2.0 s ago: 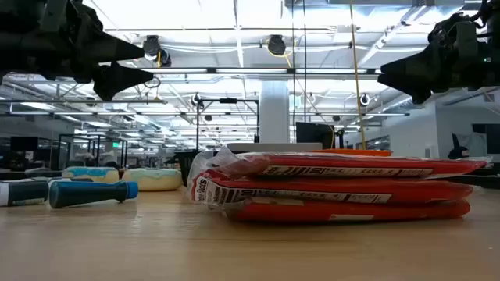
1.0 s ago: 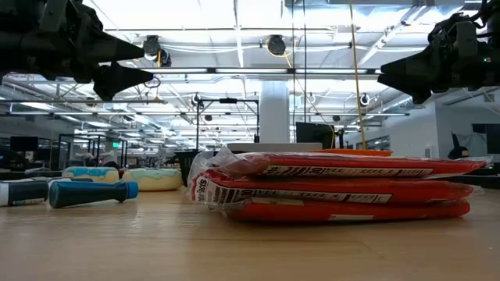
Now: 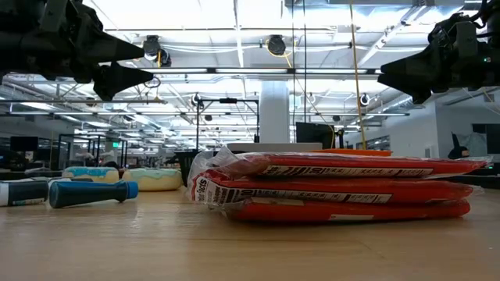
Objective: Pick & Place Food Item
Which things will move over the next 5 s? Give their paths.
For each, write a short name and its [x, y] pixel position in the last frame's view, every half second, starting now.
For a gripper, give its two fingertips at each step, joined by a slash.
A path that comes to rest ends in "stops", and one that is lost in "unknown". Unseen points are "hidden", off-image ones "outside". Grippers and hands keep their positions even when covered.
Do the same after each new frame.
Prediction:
red microwave popcorn packet: [352, 165] [352, 165] [352, 165] [352, 165] [352, 165] [352, 165] [359, 164] [347, 131] [319, 77] [291, 22] [273, 41]
robot's left gripper: [154, 74]/[144, 51] [154, 74]/[144, 51] [154, 73]/[145, 48] [152, 84]/[144, 52] [179, 93]/[150, 63] [243, 131]/[232, 110] [249, 180]/[247, 168] [257, 168]/[257, 165] [273, 73]/[273, 73] outside [242, 44]/[242, 44]

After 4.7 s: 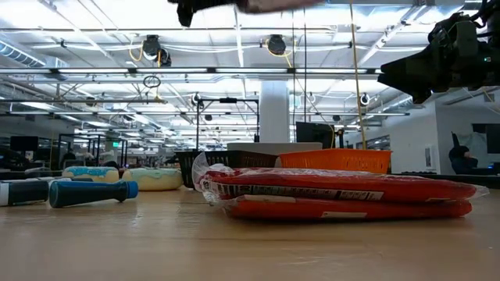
red microwave popcorn packet: [280, 1] [269, 68] [274, 108] [277, 133] [272, 143] [269, 148] hidden hidden hidden hidden hidden
robot's left gripper: outside [236, 70]/[236, 70] [241, 97]/[241, 97] [247, 117]/[247, 118] [244, 134]/[244, 134] [244, 133]/[244, 134] [241, 121]/[246, 128] [261, 49]/[269, 39] outside [234, 66]/[256, 9] [225, 167]/[259, 133]

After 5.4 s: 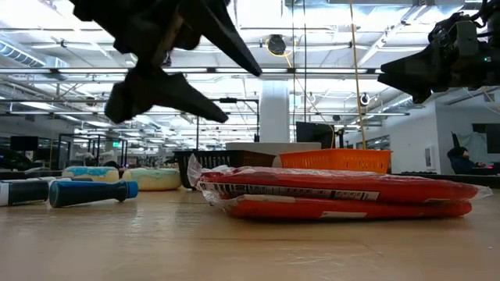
red microwave popcorn packet: [336, 186] [336, 186] [336, 186] [353, 186] [353, 186] [358, 187] [344, 155] [321, 120] [305, 108] [289, 102] [273, 97]
red microwave popcorn packet: [344, 207] [344, 207] [344, 207] [344, 207] [344, 207] [348, 208] [338, 203] [325, 197] stops
robot's left gripper: [226, 116]/[256, 72] [200, 145]/[232, 114] [207, 172]/[241, 144] [229, 185]/[263, 154] [223, 191]/[256, 163] [235, 181]/[242, 176] [259, 100]/[259, 100] [264, 42]/[264, 42] outside outside [262, 39]/[262, 39]

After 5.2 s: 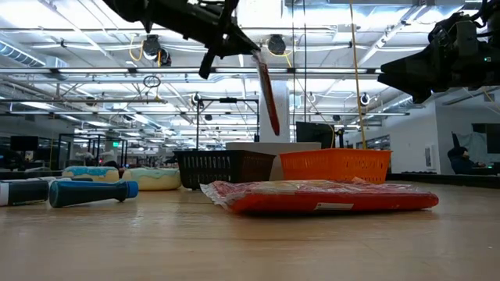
red microwave popcorn packet: [267, 94] [273, 108] [299, 118] [292, 127] [285, 135] hidden hidden hidden hidden hidden hidden
robot's left gripper: [259, 52]/[259, 52] [270, 59]/[270, 59] [302, 75]/[302, 75] [287, 96]/[287, 96] [271, 110]/[272, 110] [258, 117]/[267, 112] [245, 109]/[263, 101] [261, 19]/[278, 9] outside [232, 42]/[250, 3] [226, 155]/[242, 153]

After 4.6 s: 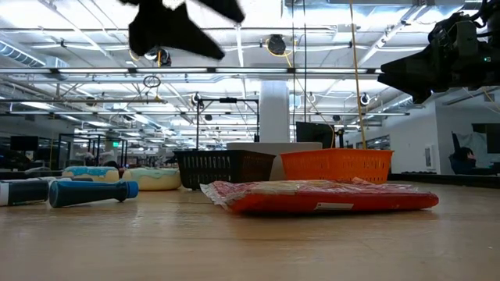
red microwave popcorn packet: [323, 197] [323, 197] [323, 197] [323, 197] [323, 197] [323, 197] [323, 197] [325, 197] [329, 197] [337, 196] [322, 155]
robot's left gripper: [223, 59]/[241, 25] [226, 162]/[245, 160] [225, 172]/[242, 167] [221, 176]/[238, 171] [221, 176]/[238, 171] [221, 178]/[238, 172] [223, 177]/[242, 169] [222, 183]/[239, 179] [231, 193]/[246, 195] [237, 196]/[243, 196] [253, 123]/[253, 123]

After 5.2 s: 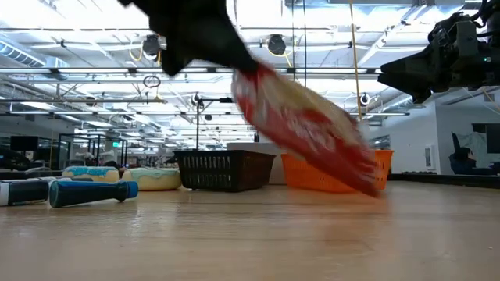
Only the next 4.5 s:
red microwave popcorn packet: [307, 128] [311, 8] [289, 25] [271, 72] [266, 107] [275, 125] [276, 127] [283, 129] [292, 133] [291, 133]
robot's left gripper: [254, 64]/[254, 64] outside outside [246, 38]/[246, 38] [255, 80]/[255, 80] [264, 102]/[264, 102] [266, 100]/[266, 100] [270, 101]/[270, 101] [278, 109]/[278, 109] [272, 117]/[278, 105]

